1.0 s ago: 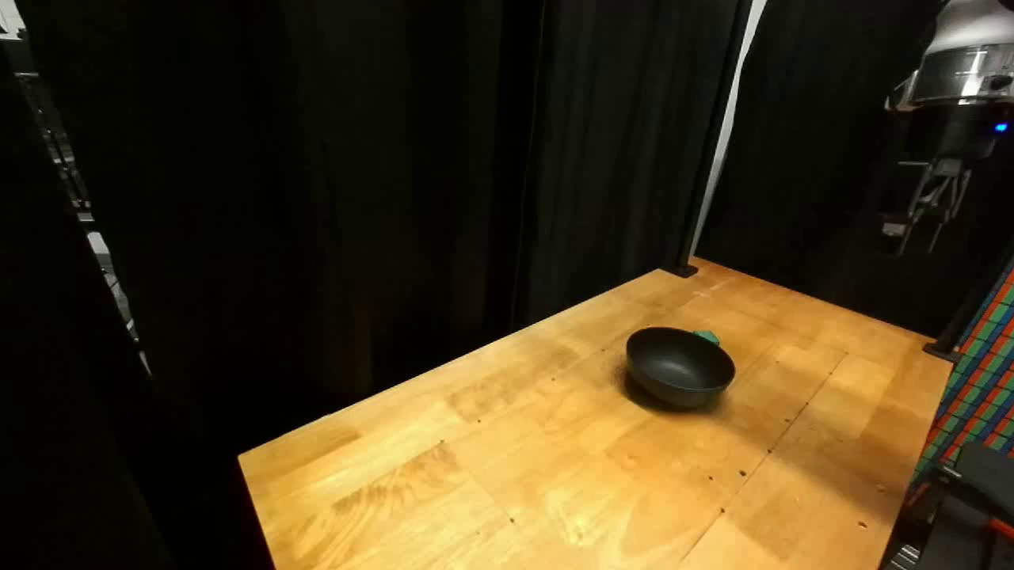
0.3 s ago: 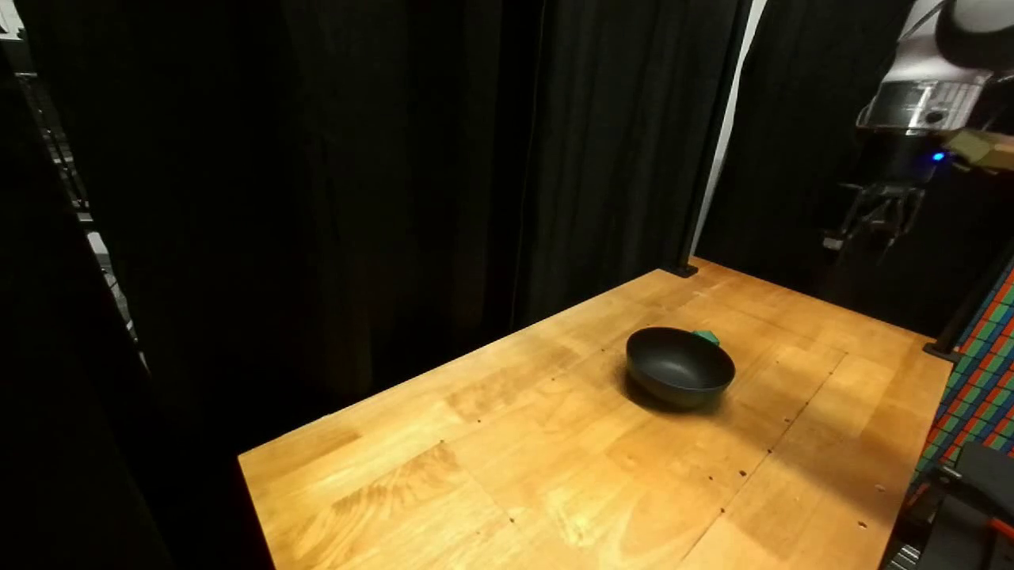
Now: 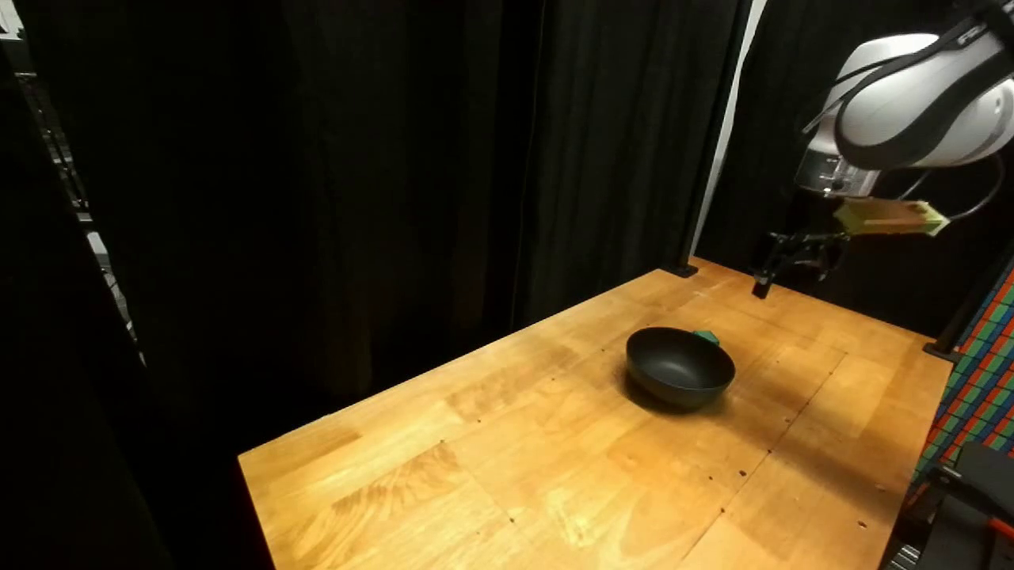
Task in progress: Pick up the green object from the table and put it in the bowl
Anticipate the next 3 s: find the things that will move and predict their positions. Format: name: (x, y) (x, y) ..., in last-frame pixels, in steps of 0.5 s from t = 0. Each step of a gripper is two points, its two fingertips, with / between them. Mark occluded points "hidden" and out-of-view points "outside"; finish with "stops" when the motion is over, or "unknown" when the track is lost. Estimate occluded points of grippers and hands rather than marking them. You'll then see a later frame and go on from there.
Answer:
green block: (703, 344) (703, 344) (703, 344) (708, 326) (712, 309) (710, 298) (682, 363)
gripper: (805, 293)/(762, 298) (752, 320)/(709, 323) (733, 333)/(691, 333) (724, 347)/(696, 347) (723, 326)/(704, 325) (722, 305)/(702, 300) (737, 327)/(698, 315)

